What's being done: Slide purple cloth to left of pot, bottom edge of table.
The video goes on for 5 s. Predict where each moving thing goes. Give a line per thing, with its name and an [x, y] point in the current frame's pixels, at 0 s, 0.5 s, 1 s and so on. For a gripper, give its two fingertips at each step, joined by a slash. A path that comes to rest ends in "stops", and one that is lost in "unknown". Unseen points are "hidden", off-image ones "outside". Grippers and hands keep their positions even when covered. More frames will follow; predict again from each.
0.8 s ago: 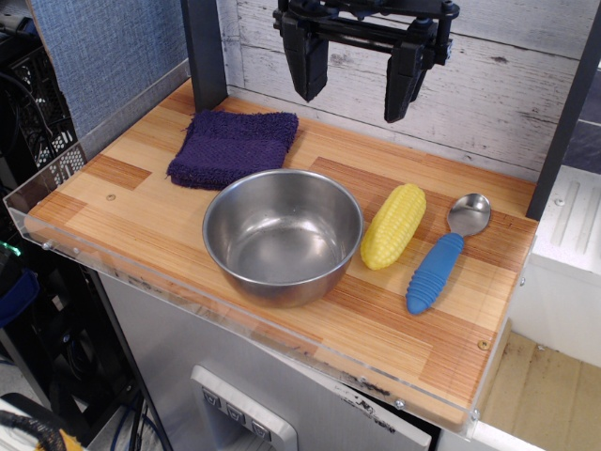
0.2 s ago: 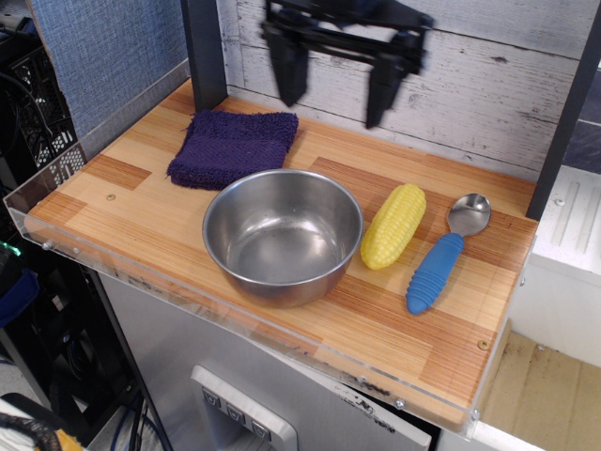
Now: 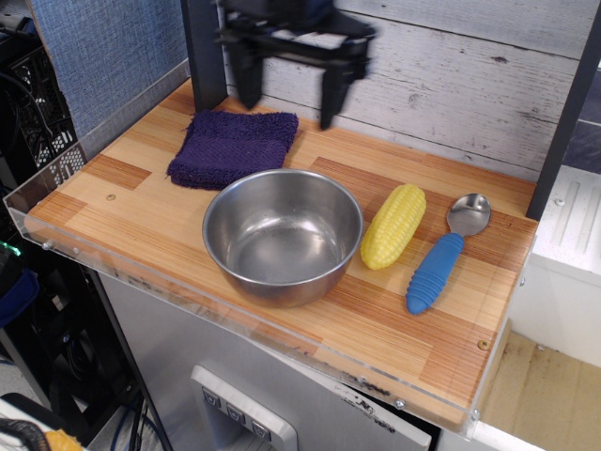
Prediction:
purple cloth: [235, 148] [235, 148] [235, 148] [235, 148] [235, 148] [234, 149] [234, 149] [217, 175] [189, 206] [169, 226] [165, 229]
black gripper: [250, 108]/[326, 129] [208, 131]/[270, 148] [211, 133]/[266, 149] [209, 137]/[261, 152] [203, 144]/[251, 158] [201, 147]/[248, 161] [202, 147]/[247, 163] [186, 170]/[231, 187] [162, 194]/[201, 213] [144, 217]/[183, 236] [157, 131]/[204, 151]

